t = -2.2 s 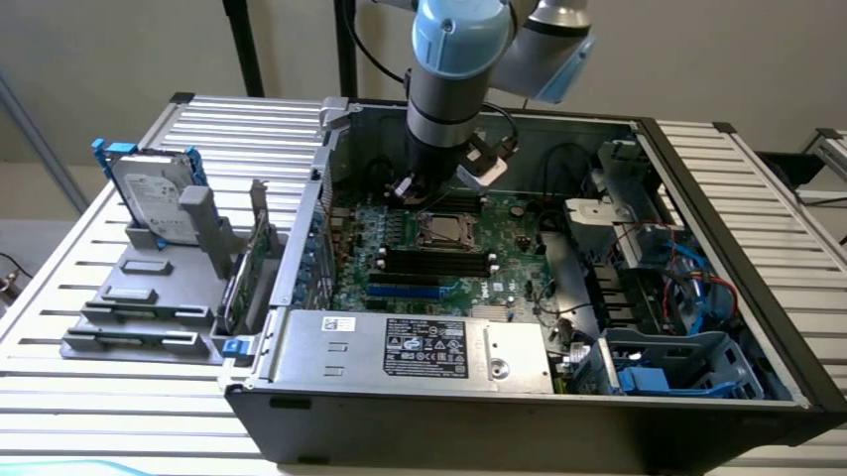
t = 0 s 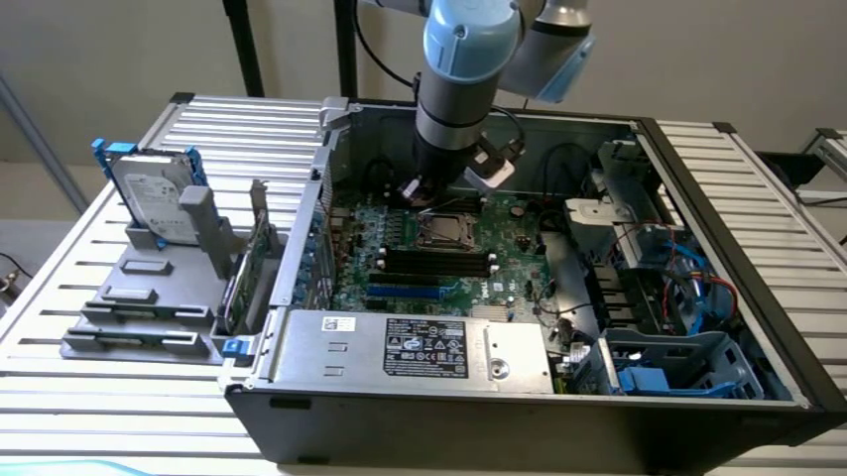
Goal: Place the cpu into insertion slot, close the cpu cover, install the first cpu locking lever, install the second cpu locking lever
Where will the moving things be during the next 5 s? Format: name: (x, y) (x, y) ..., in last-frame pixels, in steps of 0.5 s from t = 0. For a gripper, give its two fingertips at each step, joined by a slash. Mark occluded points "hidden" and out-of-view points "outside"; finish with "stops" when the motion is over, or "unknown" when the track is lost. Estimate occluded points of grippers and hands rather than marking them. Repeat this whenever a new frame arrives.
gripper: (431, 206)/(431, 206) (434, 206)/(434, 206) (436, 207)/(437, 207) (439, 208)/(439, 208) (441, 209)/(441, 208) (443, 209)/(444, 209) (446, 210)/(446, 210) stops

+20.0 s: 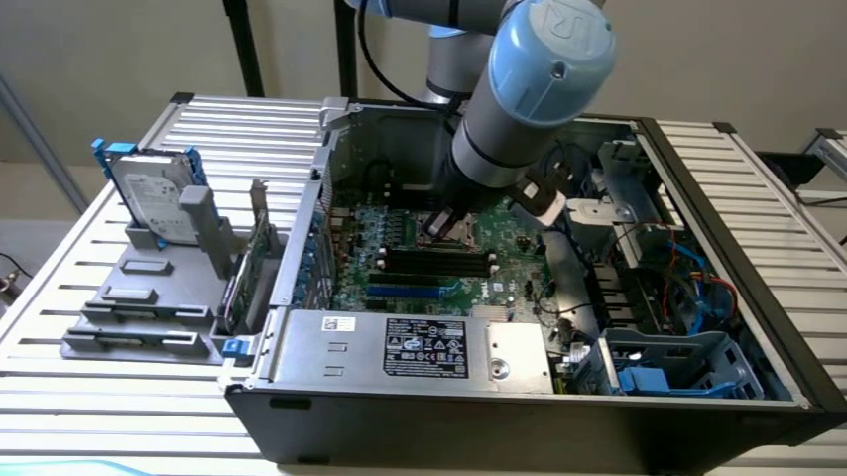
gripper: (446, 226)/(446, 225) (441, 228)/(441, 228) (434, 229)/(435, 229) (425, 228)/(425, 228) (421, 228)/(422, 227) (421, 227)/(421, 227) (421, 229)/(421, 228) (421, 232)/(421, 231) (420, 234)/(420, 233) stops

